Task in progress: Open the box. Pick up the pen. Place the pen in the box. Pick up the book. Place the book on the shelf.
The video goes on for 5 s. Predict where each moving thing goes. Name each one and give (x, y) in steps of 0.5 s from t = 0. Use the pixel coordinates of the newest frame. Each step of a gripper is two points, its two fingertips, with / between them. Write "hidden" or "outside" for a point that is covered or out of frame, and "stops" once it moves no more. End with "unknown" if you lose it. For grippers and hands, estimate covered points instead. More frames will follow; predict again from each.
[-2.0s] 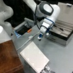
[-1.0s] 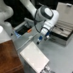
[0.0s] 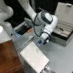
white spiral notebook: (35, 57) (35, 57) (35, 57) (35, 57) (35, 57) (36, 57) (36, 57) (37, 55) (38, 52) (38, 47) (35, 43)
gripper: (38, 45)/(36, 48) (37, 46)/(35, 48) (36, 46)/(33, 48) (34, 45)/(31, 47) (33, 45)/(31, 47) (33, 46)/(33, 46) (33, 46)/(33, 46) (35, 43)/(34, 43) (37, 39)/(36, 40) (37, 34)/(36, 35) (35, 29)/(34, 30)

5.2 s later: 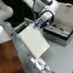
white spiral notebook: (34, 41) (29, 35) (22, 30) (14, 30) (7, 34) (2, 38) (0, 42) (1, 45) (1, 46) stops
gripper: (34, 27)/(33, 27) (30, 21)/(30, 21) (24, 15)/(24, 15) (18, 15)/(18, 16) (11, 19)/(11, 20) (6, 22)/(7, 23) (3, 27)/(3, 27) (1, 29)/(2, 30) (1, 27)/(3, 30) (9, 24)/(9, 27) (16, 20)/(15, 23)

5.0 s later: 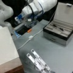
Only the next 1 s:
gripper: (16, 20)/(15, 23) (23, 21)/(25, 23) (29, 21)/(34, 21)

